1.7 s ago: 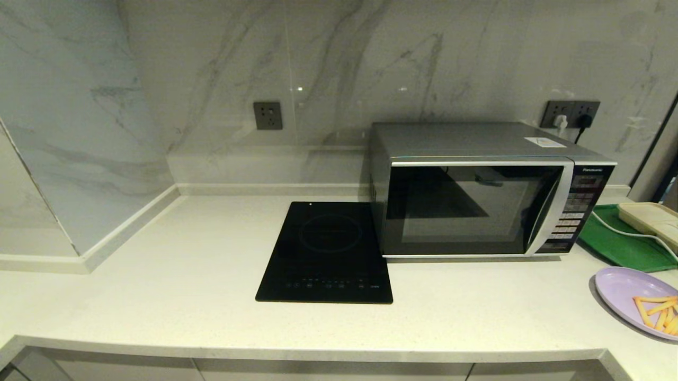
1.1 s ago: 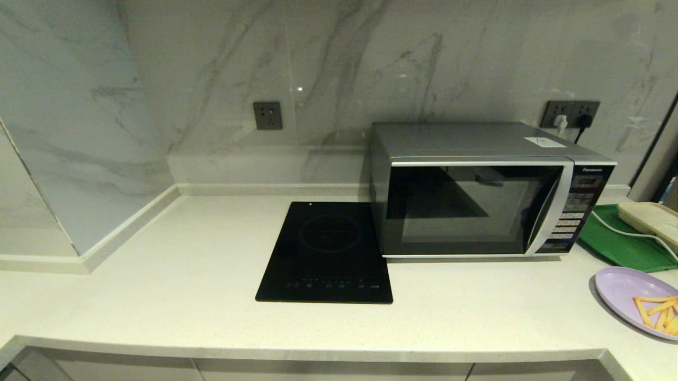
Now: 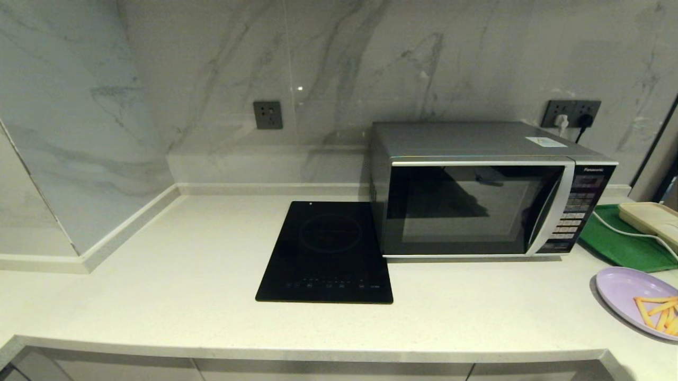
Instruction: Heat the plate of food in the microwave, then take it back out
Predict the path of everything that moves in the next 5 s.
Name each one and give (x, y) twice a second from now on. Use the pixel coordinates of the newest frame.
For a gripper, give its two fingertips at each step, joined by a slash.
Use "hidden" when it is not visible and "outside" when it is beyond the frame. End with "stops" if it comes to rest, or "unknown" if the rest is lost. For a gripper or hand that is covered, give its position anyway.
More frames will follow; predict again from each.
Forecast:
robot's right gripper: outside outside outside (602, 253)/(652, 265) (547, 233)/(598, 254) (561, 223)/(615, 247) (548, 222)/(597, 248) (523, 214)/(565, 240) (530, 218)/(572, 245) (541, 228)/(581, 256) (539, 227)/(577, 255)

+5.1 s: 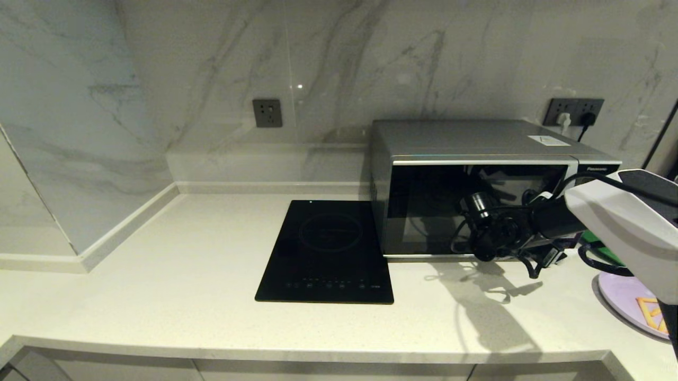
robot's right gripper: (539, 226)/(576, 254) (543, 223)/(579, 251) (551, 222)/(588, 251) (563, 226)/(601, 256) (571, 232)/(614, 265) (545, 238)/(593, 268) (572, 218)/(602, 236) (615, 215)/(617, 215) (630, 169)/(631, 170) (606, 142)/(607, 143) (585, 144)/(586, 145)

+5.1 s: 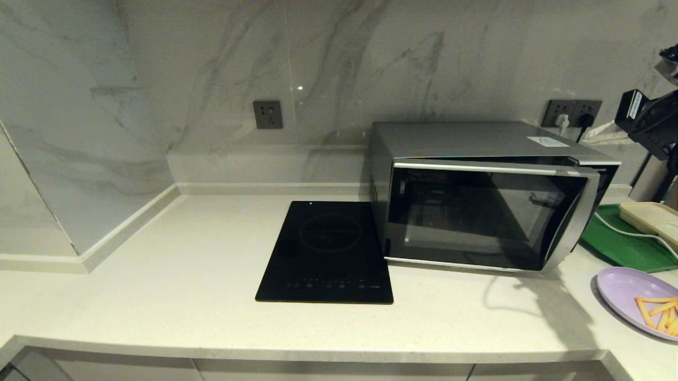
microwave door: (487, 216) (487, 216) (487, 216) (487, 216) (487, 216) (490, 221) (499, 237) (505, 257) (468, 278) (423, 281) (468, 278)
robot's right gripper: (582, 145)/(583, 146) (574, 152)/(575, 153) (565, 162)/(566, 163) (563, 155)/(564, 155) (561, 163)/(562, 163) (570, 175)/(571, 175) (587, 190)/(588, 191) (601, 221)/(603, 222) (601, 245)/(602, 246) (612, 246)/(614, 247) (556, 274)/(557, 274)

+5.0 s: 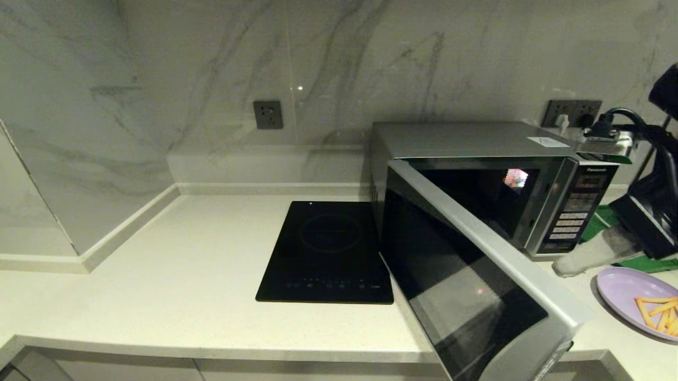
microwave door: (468, 278) (460, 281) (451, 282) (446, 282) (429, 282) (417, 282) stops
robot's right gripper: (556, 274)/(557, 274) (547, 296)/(548, 296) (537, 305)/(538, 305) (520, 322)/(520, 321) (496, 335)/(497, 334) (515, 305)/(516, 304) (638, 255)/(640, 256) outside outside outside outside

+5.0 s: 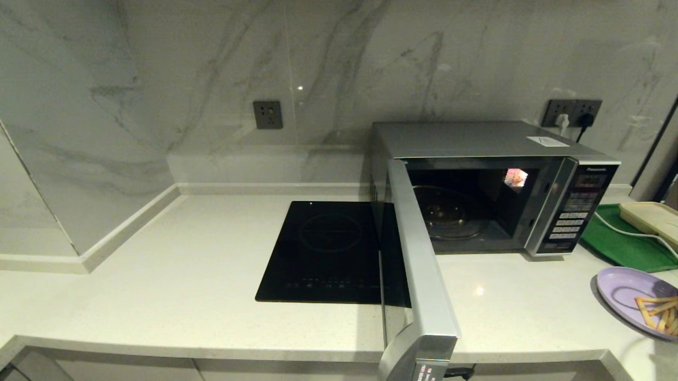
purple plate of fries: (647, 304) (647, 304) (647, 304) (647, 304) (647, 304) (647, 304) (647, 304) (648, 304) (658, 304) (663, 303) (663, 303)

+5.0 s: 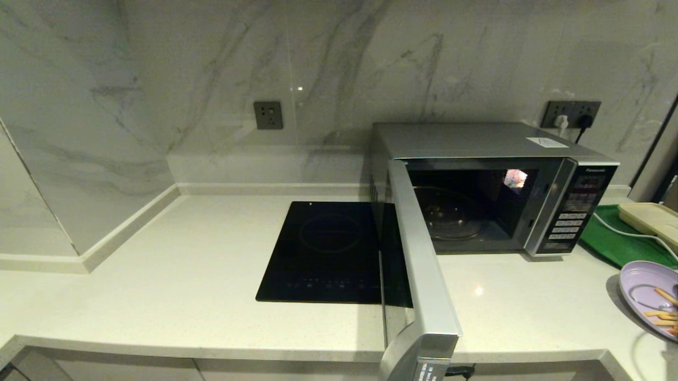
purple plate of fries: (663, 303) (662, 303) (659, 303) (657, 302) (655, 300) (650, 296) (646, 288) (641, 280) (638, 282) (611, 273) (579, 264)
robot's right gripper: outside outside outside outside outside outside outside outside outside (673, 297)/(674, 298) (638, 284)/(640, 285)

